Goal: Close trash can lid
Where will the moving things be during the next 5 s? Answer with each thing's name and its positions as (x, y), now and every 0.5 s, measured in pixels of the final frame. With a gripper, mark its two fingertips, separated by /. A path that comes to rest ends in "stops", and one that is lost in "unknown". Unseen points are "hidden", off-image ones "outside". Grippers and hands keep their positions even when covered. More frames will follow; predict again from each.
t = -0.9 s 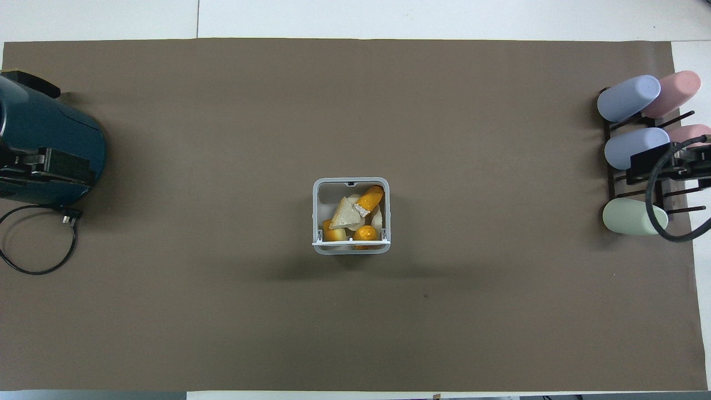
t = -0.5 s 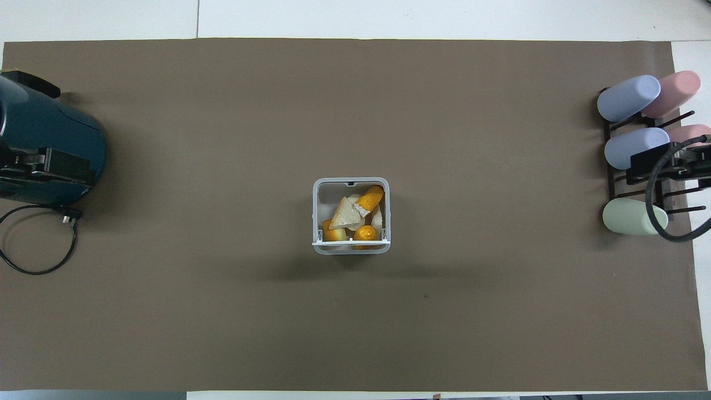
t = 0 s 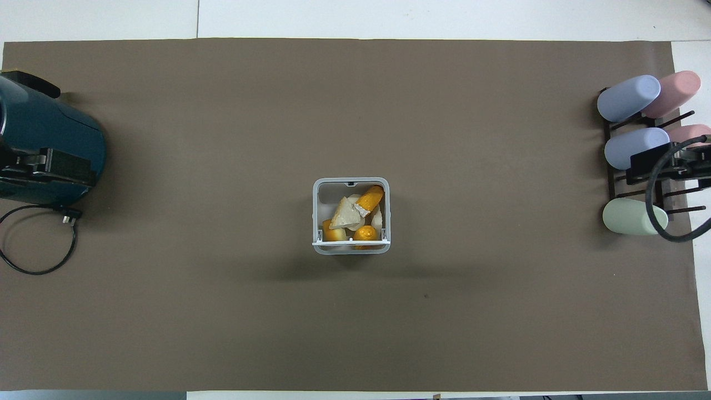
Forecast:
white trash can lid: (351, 244) (351, 244) (351, 244) (351, 244) (351, 239) (351, 231) (351, 221) stops
left gripper: (93, 172)/(92, 180) (231, 207)/(230, 218) (327, 259)/(326, 268) (370, 262)/(369, 270) (369, 246)/(367, 254) (368, 224)/(367, 231) (368, 198)/(367, 206) (363, 184)/(362, 192) (361, 177)/(360, 184) stops

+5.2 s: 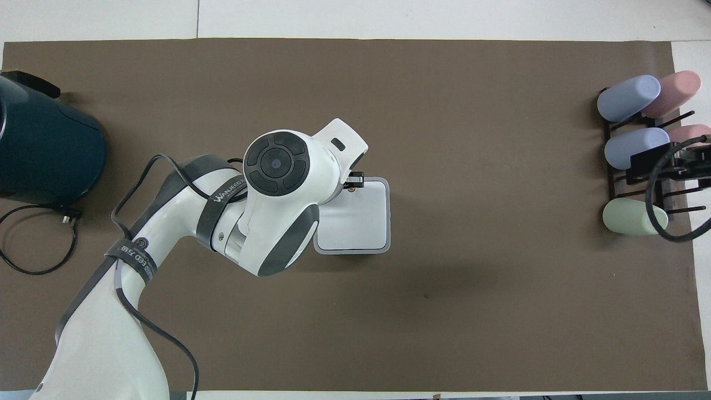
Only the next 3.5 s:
left gripper: (363, 177)/(362, 184) (369, 178)/(367, 186) (371, 179)/(370, 187) (373, 179)/(372, 187) (354, 173)/(353, 181) (230, 136)/(229, 146) (144, 149)/(143, 160) (95, 193)/(93, 202)

